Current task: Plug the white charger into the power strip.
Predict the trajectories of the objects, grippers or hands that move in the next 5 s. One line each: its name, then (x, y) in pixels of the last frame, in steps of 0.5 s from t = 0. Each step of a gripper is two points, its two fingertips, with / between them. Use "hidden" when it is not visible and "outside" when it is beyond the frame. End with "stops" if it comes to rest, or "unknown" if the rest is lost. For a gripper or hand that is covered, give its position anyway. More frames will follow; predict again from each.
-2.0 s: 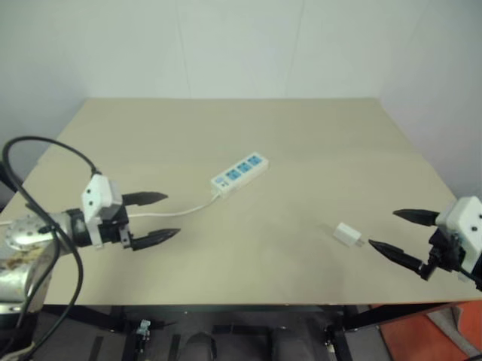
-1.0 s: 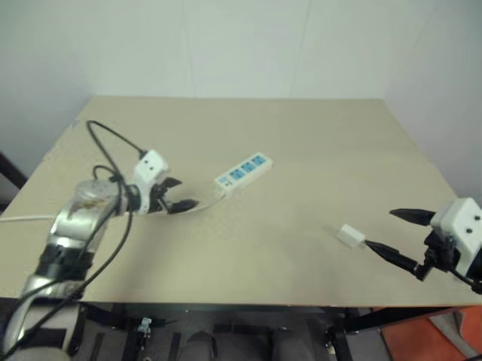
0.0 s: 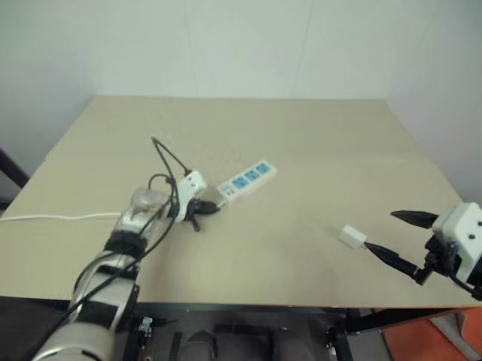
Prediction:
white power strip with blue sockets: (247, 181) (248, 204) (249, 227) (251, 238) (251, 238) (251, 238) (251, 236) (251, 240) (253, 241) stops
left gripper: (215, 205)/(221, 209) (220, 210)/(224, 225) (225, 216)/(228, 240) (231, 218)/(233, 248) (230, 223)/(231, 254) (231, 223)/(233, 252) (229, 224)/(234, 251) (229, 226)/(233, 254) (231, 226)/(235, 255) stops
right gripper: (389, 214)/(364, 242) (386, 213)/(361, 241) (382, 211)/(358, 240) (380, 211)/(356, 240) (375, 211)/(352, 241) (371, 211)/(349, 241) (370, 210)/(347, 241) (368, 182)/(344, 211) (361, 192)/(340, 215) (354, 218)/(337, 238) (349, 226)/(335, 242)

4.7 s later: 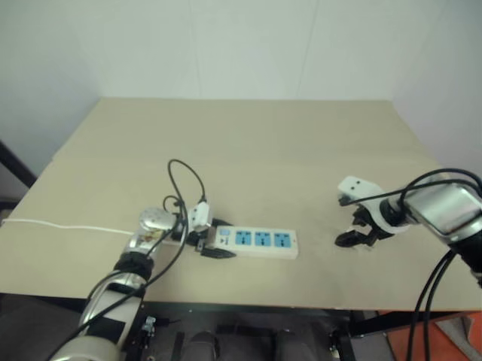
white charger: (359, 240) (358, 240) (351, 232) (318, 199) (275, 198) (255, 213) (248, 225) (241, 227) (238, 229) (239, 230) (243, 232)
right gripper: (351, 223)/(334, 242) (347, 228)/(335, 242) (339, 223)/(331, 233) (307, 189)/(301, 194) (267, 184)/(262, 192) (247, 200)/(242, 210) (241, 213)/(236, 223) (234, 215)/(229, 226) (230, 216)/(226, 228) (230, 219)/(227, 230) (236, 221)/(232, 233)

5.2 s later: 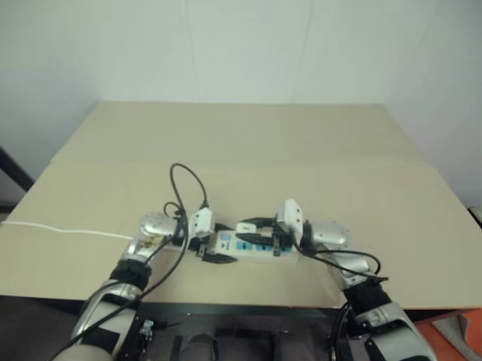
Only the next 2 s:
right gripper: (240, 221)/(235, 235) (238, 221)/(233, 234) (236, 221)/(232, 234) (238, 220)/(232, 246) (255, 216)/(247, 244)

